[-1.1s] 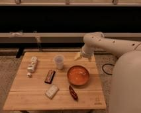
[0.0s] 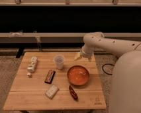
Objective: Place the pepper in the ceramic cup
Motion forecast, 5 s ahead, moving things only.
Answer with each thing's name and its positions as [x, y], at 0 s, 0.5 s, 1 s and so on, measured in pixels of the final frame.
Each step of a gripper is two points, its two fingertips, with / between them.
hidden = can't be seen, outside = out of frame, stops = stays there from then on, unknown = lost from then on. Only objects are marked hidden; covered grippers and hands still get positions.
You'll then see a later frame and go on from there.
dark red pepper: [73, 93] [73, 93] [73, 93] [73, 93] [73, 93] [73, 93] [73, 93] [73, 93] [71, 93] [70, 91] [69, 83]
robot's right gripper: [74, 61]/[88, 61] [74, 61]/[88, 61] [74, 61]/[88, 61] [73, 66]/[87, 65] [68, 81]/[83, 78] [65, 97]/[80, 92] [64, 100]/[79, 94] [64, 100]/[78, 94] [66, 99]/[77, 95] [71, 96]/[73, 95] [71, 91]/[72, 91]

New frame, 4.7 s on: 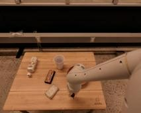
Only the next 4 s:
dark red pepper: [70, 90] [68, 79] [66, 69] [62, 63] [60, 58] [62, 56] [60, 58] [60, 59] [60, 61]
robot's right gripper: [71, 94]/[72, 94] [71, 87]/[72, 86] [67, 74]/[68, 73] [60, 66]/[61, 66] [61, 62]/[62, 62] [62, 61]/[66, 59] [56, 65]/[67, 59] [55, 65]/[66, 58] [55, 64]/[67, 58]

